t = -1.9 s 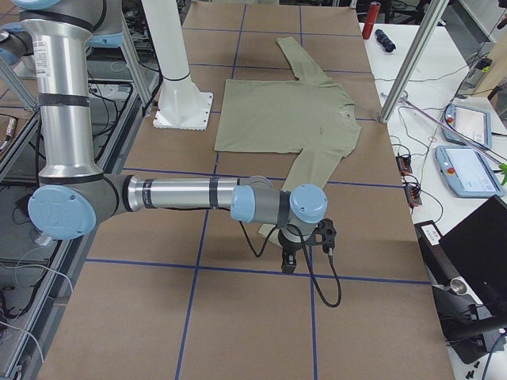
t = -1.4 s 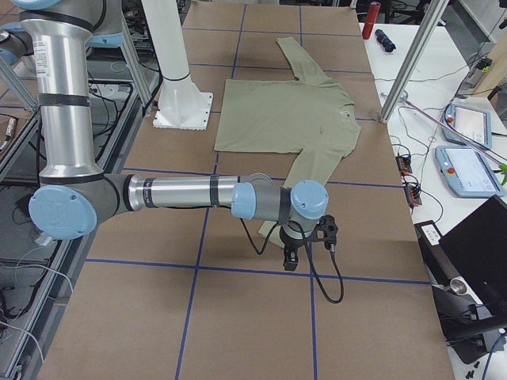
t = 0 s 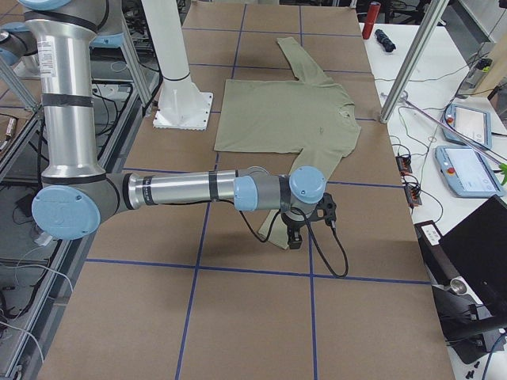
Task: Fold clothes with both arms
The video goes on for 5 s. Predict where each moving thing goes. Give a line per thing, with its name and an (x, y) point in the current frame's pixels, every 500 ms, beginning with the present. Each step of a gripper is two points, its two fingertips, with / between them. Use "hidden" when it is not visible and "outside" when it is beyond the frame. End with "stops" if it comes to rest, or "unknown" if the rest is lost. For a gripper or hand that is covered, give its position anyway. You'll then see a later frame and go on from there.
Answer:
robot's right gripper: (287, 216)/(291, 243) (282, 220)/(286, 244) (279, 224)/(282, 247) (280, 224)/(284, 246) (282, 226)/(287, 247) (282, 229)/(285, 251) (281, 230)/(284, 251) (279, 233)/(282, 254) (280, 237)/(281, 246) (280, 238)/(280, 239) (282, 223)/(282, 223)

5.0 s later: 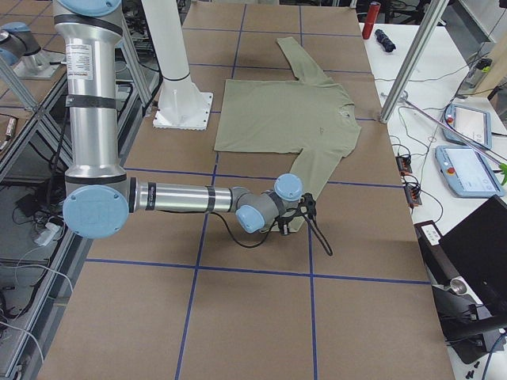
olive green long-sleeve shirt: (292, 123) (291, 122) (291, 120) (290, 117) (290, 115) stops
robot's right gripper: (281, 225)/(281, 226) (293, 195)/(293, 196) (304, 157)/(304, 157) (319, 116)/(319, 117) (316, 87)/(316, 87) (304, 78)/(304, 78) (299, 80)/(299, 80) (304, 78)/(304, 79) (305, 76)/(306, 79) (303, 67)/(308, 78) (299, 70)/(301, 82)

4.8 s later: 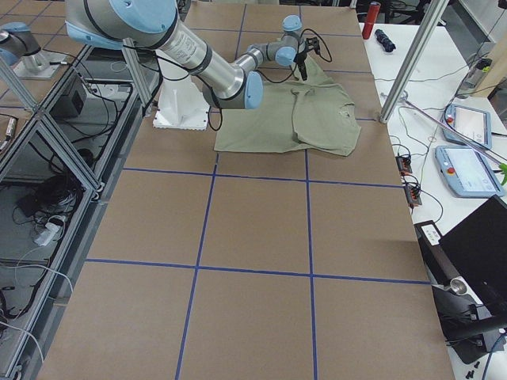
robot's left gripper: outside/(296, 0) (295, 8)/(294, 15) (290, 21)/(291, 26) (287, 33)/(289, 39) stops
robot's right gripper: (301, 67)/(305, 80) (300, 75)/(300, 87) (302, 89)/(302, 103) (301, 103)/(303, 117) (297, 108)/(300, 121) stops

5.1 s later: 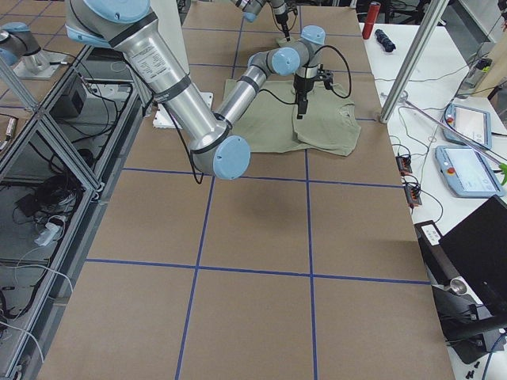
robot's left gripper: (286, 37)/(288, 42) (286, 37)/(288, 42) (286, 37)/(288, 42) (286, 37)/(287, 42) (287, 39)/(287, 41) (287, 40)/(287, 40) (285, 41)/(285, 41) (294, 48)/(294, 48) (304, 57)/(304, 57) (311, 65)/(312, 65) (301, 90)/(302, 90)
robot's right gripper: (297, 105)/(299, 119) (297, 105)/(299, 118) (297, 104)/(299, 118) (297, 104)/(299, 118) (298, 104)/(300, 118) (299, 103)/(301, 118) (294, 109)/(296, 123) (286, 120)/(287, 135) (284, 127)/(286, 143) (284, 130)/(285, 146) (283, 132)/(285, 148)

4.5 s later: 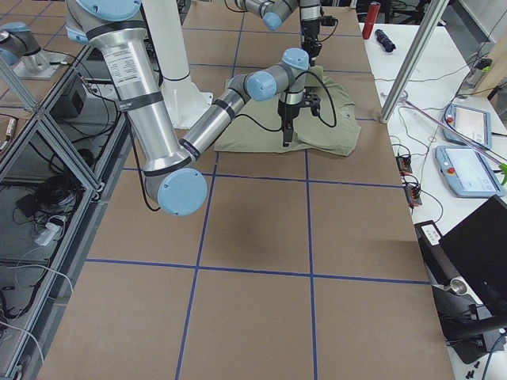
robot's left gripper: (311, 67)/(311, 67) (300, 92)/(301, 92) (299, 110)/(300, 111) (298, 122)/(298, 122) (295, 121)/(301, 123) (290, 109)/(297, 112) (281, 85)/(285, 90) (273, 63)/(273, 69) (269, 55)/(269, 60) stops
robot's right gripper: (284, 130)/(285, 146) (283, 132)/(285, 148) (283, 133)/(285, 149) (284, 135)/(285, 151) (284, 135)/(286, 151) (284, 135)/(285, 151) (274, 130)/(273, 146) (253, 127)/(252, 142) (231, 130)/(230, 143) (225, 137)/(223, 150) (224, 139)/(221, 152)

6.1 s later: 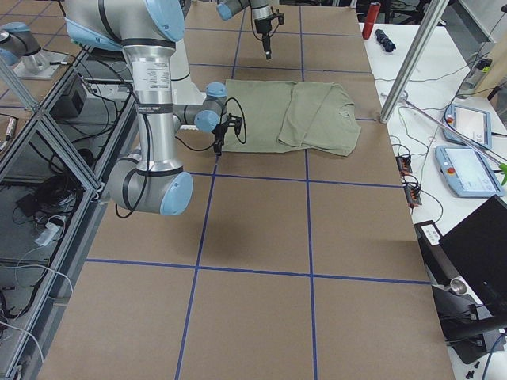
robot's left gripper: (269, 55)/(269, 60) (269, 55)/(269, 60) (269, 55)/(269, 60) (269, 56)/(268, 61) (250, 66)/(250, 73) (234, 73)/(235, 81) (229, 77)/(230, 85) (229, 78)/(230, 85) stops
robot's right gripper: (222, 145)/(219, 155) (220, 145)/(218, 154) (219, 148)/(219, 150) (219, 141)/(219, 141) (220, 134)/(220, 135) (221, 130)/(221, 131) stops

